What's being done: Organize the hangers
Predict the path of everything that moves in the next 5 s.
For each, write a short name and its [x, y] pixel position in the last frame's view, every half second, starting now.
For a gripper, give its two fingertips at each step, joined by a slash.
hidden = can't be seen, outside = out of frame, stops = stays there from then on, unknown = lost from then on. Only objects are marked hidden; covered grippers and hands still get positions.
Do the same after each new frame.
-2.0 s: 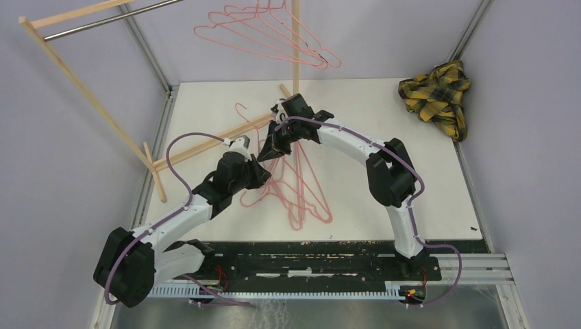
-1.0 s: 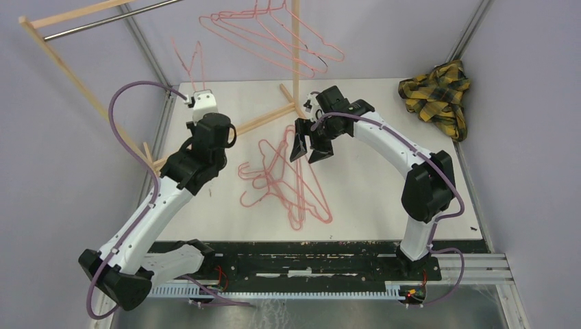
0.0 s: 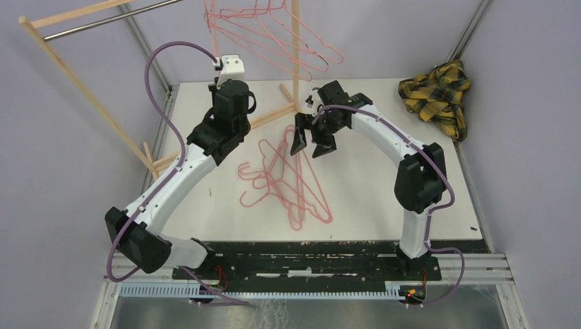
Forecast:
pink hanger: [215, 32] [209, 23] [221, 20] [249, 32] [259, 36] [262, 40] [258, 39] [256, 41] [263, 36] [252, 40] [258, 41]
robot's left gripper: [220, 92]/[220, 92] [216, 86]/[216, 86] [224, 84]/[224, 84] [247, 78]/[247, 78] [258, 79]/[264, 79] [248, 89]/[276, 94] [244, 139]/[269, 145] [236, 163]/[262, 167] [233, 170]/[258, 172] [233, 173]/[258, 175] [237, 176]/[261, 177]
robot's right gripper: [292, 153]/[313, 156] [294, 151]/[314, 155] [295, 150]/[315, 154] [297, 152]/[317, 157] [298, 152]/[318, 156] [301, 151]/[321, 155] [283, 170]/[301, 165] [276, 190]/[288, 185] [279, 192]/[283, 190] [281, 184]/[281, 184] [269, 168]/[271, 168]

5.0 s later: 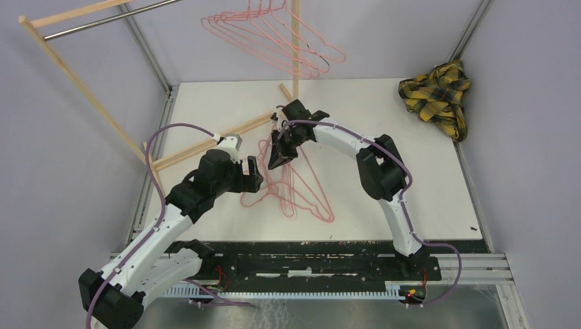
pink hanger: [273, 168] [270, 169] [269, 170] [269, 168] [262, 153] [259, 147] [254, 135] [227, 110] [209, 73] [210, 37] [218, 24]
robot's left gripper: [238, 176]/[261, 177] [241, 182]/[264, 183] [243, 181]/[266, 181] [243, 181]/[266, 182] [247, 182]/[269, 183] [259, 178]/[279, 178] [269, 175]/[269, 175] [241, 161]/[241, 161] [219, 122]/[219, 122] [219, 94]/[219, 94] [222, 93]/[222, 93]
robot's right gripper: [269, 168]/[270, 168] [262, 166]/[266, 167] [261, 179]/[267, 180] [264, 180]/[264, 180] [258, 157]/[258, 157] [251, 152]/[251, 152] [252, 148]/[252, 148] [279, 149]/[297, 155] [297, 166]/[318, 166] [299, 166]/[319, 166] [302, 163]/[322, 164]

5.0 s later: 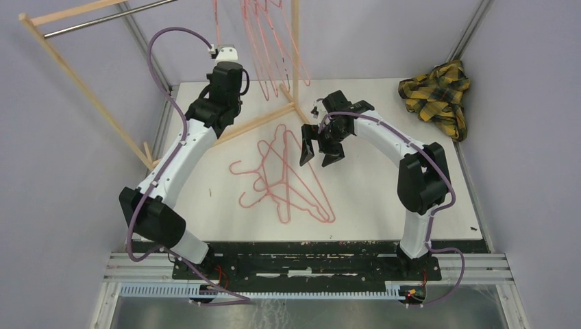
pink hanger: [219, 23] [235, 41] [232, 47] [231, 49] [231, 49] [234, 48] [234, 48] [238, 48] stops
pink hanger: [271, 173] [271, 173] [271, 173] [271, 173] [271, 173] [271, 173] [272, 172] [271, 166] [266, 153] [262, 147] [250, 128]
robot's left gripper: [224, 92]/[224, 92] [243, 90]/[244, 90] [237, 102]/[260, 104] [237, 126]/[262, 129] [239, 162]/[261, 161] [238, 168]/[260, 167] [237, 171]/[259, 169] [242, 180]/[262, 177] [253, 183]/[271, 178] [271, 171]/[282, 167] [278, 166]/[278, 166]
robot's right gripper: [301, 164]/[322, 165] [302, 163]/[322, 165] [302, 164]/[323, 165] [302, 166]/[323, 166] [282, 175]/[301, 174] [278, 172]/[291, 173] [284, 174]/[284, 174] [284, 160]/[284, 160] [277, 152]/[277, 152] [273, 146]/[273, 146] [269, 136]/[269, 136]

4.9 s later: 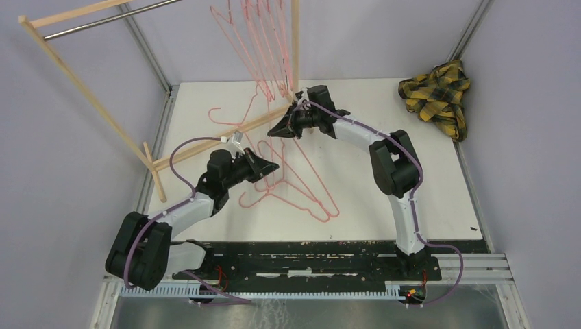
pink hanger: [253, 129] [227, 116] [189, 82] [190, 41] [201, 28] [214, 41] [216, 46] [216, 50] stops
robot's left gripper: [278, 165]/[278, 165] [250, 158]/[250, 158] [208, 132]/[208, 132] [206, 95]/[206, 95] [214, 85]/[214, 85] [222, 86]/[222, 86] [224, 95]/[238, 93] [223, 122]/[248, 122] [231, 173]/[253, 170] [234, 175]/[254, 172] [235, 175]/[255, 172]
robot's right gripper: [269, 136]/[269, 136] [280, 145]/[297, 155] [297, 157]/[317, 163] [299, 156]/[319, 162] [300, 154]/[320, 161] [303, 159]/[323, 166] [304, 159]/[323, 167] [305, 164]/[324, 169] [291, 187]/[304, 184] [298, 189]/[307, 185] [298, 192]/[307, 186]

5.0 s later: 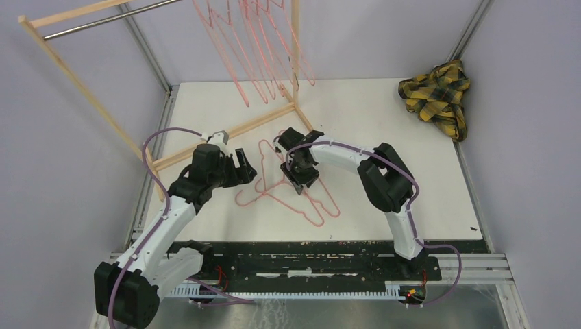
pink hanger: [297, 176] [300, 173] [301, 169] [283, 157] [254, 148] [251, 147] [244, 144] [199, 109] [172, 71] [175, 56] [187, 47]
robot's left gripper: [236, 175]/[255, 172] [236, 177]/[255, 174] [236, 178]/[254, 175] [253, 174]/[268, 175] [257, 179]/[272, 180] [257, 181]/[268, 180] [255, 178]/[255, 178] [207, 157]/[207, 157] [190, 114]/[190, 114] [184, 103]/[184, 103] [200, 98]/[200, 98]
robot's right gripper: [299, 192]/[309, 185] [309, 192]/[314, 188] [304, 186]/[304, 186] [281, 178]/[281, 178] [246, 158]/[246, 158] [246, 159]/[246, 159] [249, 158]/[263, 165] [284, 165]/[305, 168] [288, 170]/[309, 172] [291, 169]/[312, 171] [292, 167]/[313, 171]

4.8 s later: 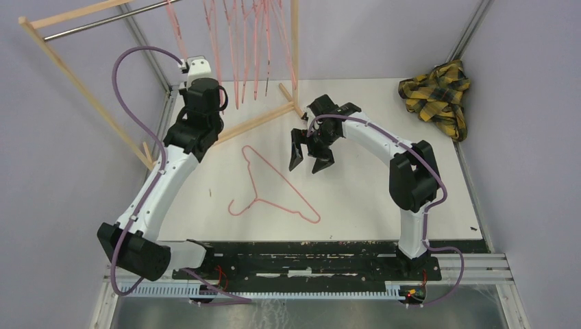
pink hanger: [245, 44] [244, 44] [249, 44] [252, 43] [255, 43] [256, 42] [258, 40] [261, 39] [263, 38] [265, 35] [268, 34]
pink hanger: [231, 48] [228, 48] [235, 48] [237, 48] [237, 48] [238, 48] [240, 48] [241, 46] [245, 42] [247, 40] [249, 40]
pink hanger: [214, 53] [216, 53] [218, 51] [219, 51] [218, 50] [218, 49] [222, 50] [222, 50] [220, 48] [225, 45] [229, 44]
pink hanger: [182, 49] [195, 44] [200, 57] [203, 60] [206, 62] [203, 58] [204, 56] [205, 57] [208, 59] [206, 56] [203, 54]
pink hanger: [271, 190] [271, 190] [271, 190] [271, 190] [271, 190] [273, 189] [276, 175] [270, 157] [258, 149] [247, 143] [216, 134]
pink hanger: [256, 41] [258, 41] [258, 41] [260, 41] [263, 40] [264, 39] [265, 39] [267, 37] [271, 36] [273, 32] [276, 30]
pink hanger: [267, 39] [269, 39] [269, 39] [270, 39] [272, 39] [273, 38] [274, 38] [277, 36] [280, 34] [281, 30] [283, 27]
pink hanger: [282, 36] [283, 36] [284, 36] [284, 36] [285, 36] [284, 36] [285, 35] [288, 34] [291, 31] [291, 27] [293, 24]
robot's left gripper: [195, 99]/[195, 99] [207, 96]/[207, 96] [211, 115]/[237, 114] [224, 165]/[248, 162] [227, 177]/[248, 170] [222, 179]/[243, 171] [220, 182]/[240, 174] [234, 183]/[251, 178] [247, 182]/[263, 177] [272, 184]/[273, 184] [237, 177]/[237, 177]
robot's right gripper: [291, 168]/[312, 171] [293, 169]/[314, 172] [293, 172]/[313, 177] [282, 195]/[298, 188] [284, 213]/[293, 203] [287, 211]/[291, 205] [284, 204]/[284, 204] [264, 173]/[264, 173] [254, 166]/[254, 166] [250, 162]/[250, 162] [270, 164]/[290, 168]

